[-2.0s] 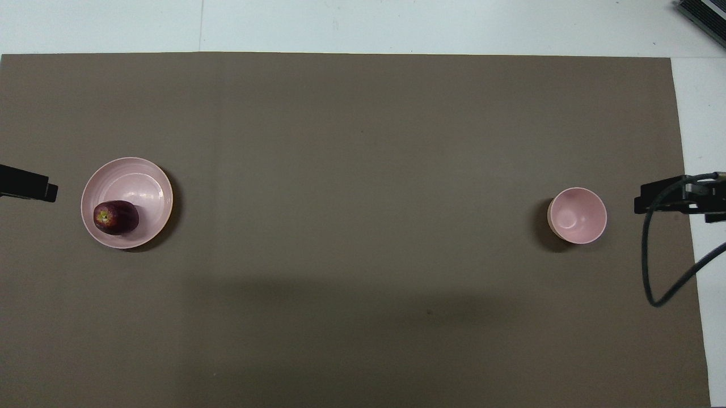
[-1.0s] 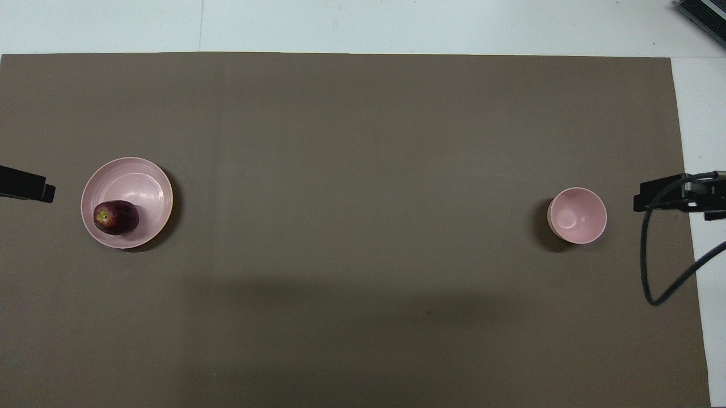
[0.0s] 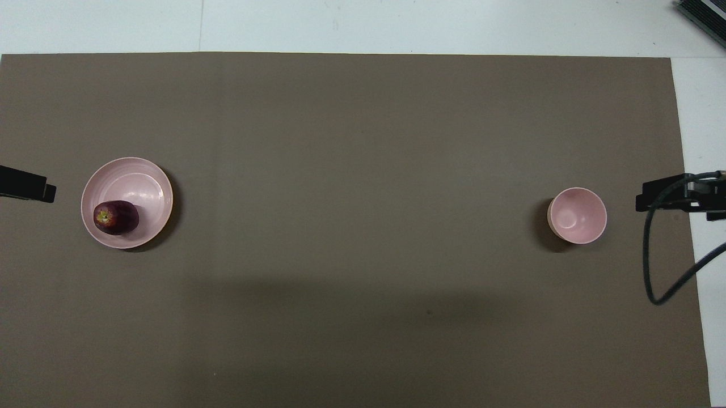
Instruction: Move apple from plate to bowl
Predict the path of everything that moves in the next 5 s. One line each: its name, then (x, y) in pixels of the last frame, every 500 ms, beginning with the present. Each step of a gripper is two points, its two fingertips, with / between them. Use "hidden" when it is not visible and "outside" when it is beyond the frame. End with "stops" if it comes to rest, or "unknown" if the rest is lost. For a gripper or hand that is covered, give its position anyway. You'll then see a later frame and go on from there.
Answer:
dark red apple: (116, 216) (116, 216) (116, 216) (116, 216) (116, 216) (116, 216) (116, 216) (116, 216) (114, 212) (109, 199) (154, 180)
robot's left gripper: (46, 193)/outside (44, 190)/outside (43, 191)/outside (47, 201)/outside (49, 214)/outside (81, 215)/(36, 207) (122, 207)/(79, 201) (131, 212)/(89, 206) (126, 212)/(98, 208) (117, 195)/(87, 191) (157, 171)/(131, 170)
robot's right gripper: (709, 213)/(642, 204) (709, 213)/(642, 204) (709, 213)/(642, 204) (709, 213)/(642, 204) (709, 213)/(642, 204) (709, 213)/(642, 204) (709, 213)/(642, 204) (709, 213)/(642, 204) (709, 213)/(642, 204) (703, 213)/(637, 204) (626, 207)/(572, 193)

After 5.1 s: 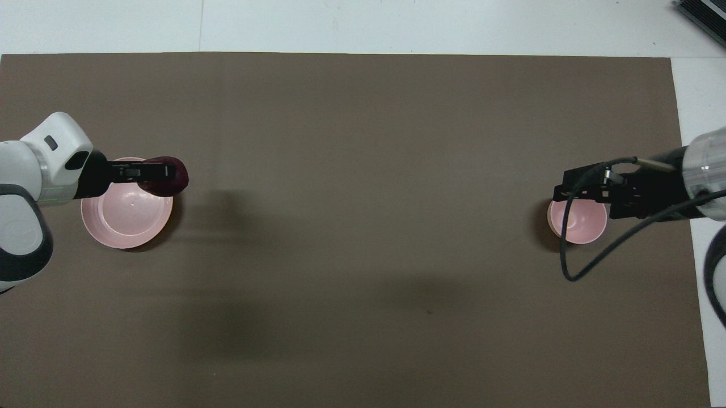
dark red apple: (163, 177) (240, 165) (307, 171) (347, 174) (359, 168) (364, 166) (366, 163) (368, 164) (372, 164) (400, 170) (455, 179)
robot's left gripper: (169, 169)/(144, 168) (245, 153)/(227, 159) (316, 161)/(300, 168) (355, 165)/(335, 171) (359, 155)/(340, 163) (364, 151)/(344, 159) (368, 149)/(347, 157) (370, 151)/(350, 160) (371, 149)/(342, 161) (360, 145)/(327, 156) (326, 156)/(286, 156)
robot's right gripper: (611, 210)/(559, 194) (517, 209)/(482, 173) (423, 196)/(410, 147) (399, 190)/(394, 139) (392, 189)/(388, 135) (381, 190)/(376, 136) (375, 193)/(369, 138) (370, 186)/(365, 142) (371, 186)/(366, 142) (400, 188)/(392, 147) (470, 192)/(452, 161)

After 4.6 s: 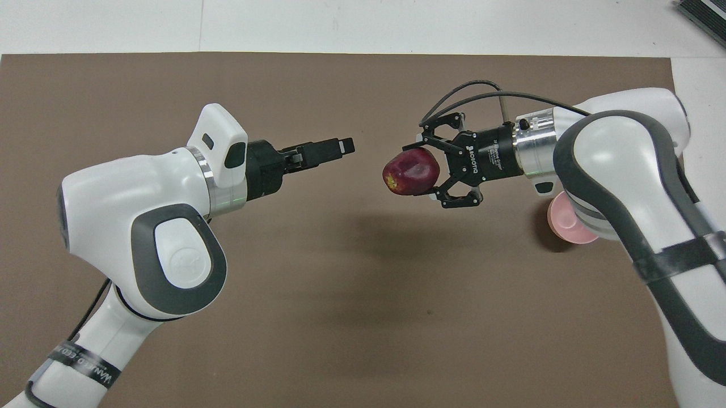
dark red apple: (411, 172) (473, 181) (528, 192) (563, 206) (585, 212) (582, 218) (575, 216) stops
robot's left gripper: (348, 142)/(315, 152) (310, 162)/(267, 159) (252, 163)/(207, 157) (229, 159)/(182, 151) (195, 143)/(141, 136) (141, 140)/(77, 134) (119, 166)/(49, 161) (115, 178)/(45, 174) (111, 178)/(41, 174) (87, 174)/(16, 175) (70, 173)/outside
robot's right gripper: (414, 190)/(405, 151) (493, 193)/(472, 166) (542, 189)/(511, 176) (577, 201)/(543, 198) (600, 204)/(566, 204) (599, 211)/(566, 212) (596, 215)/(564, 216) (601, 210)/(560, 211) (629, 179)/(580, 177) (692, 186)/(630, 179) outside/(691, 193)

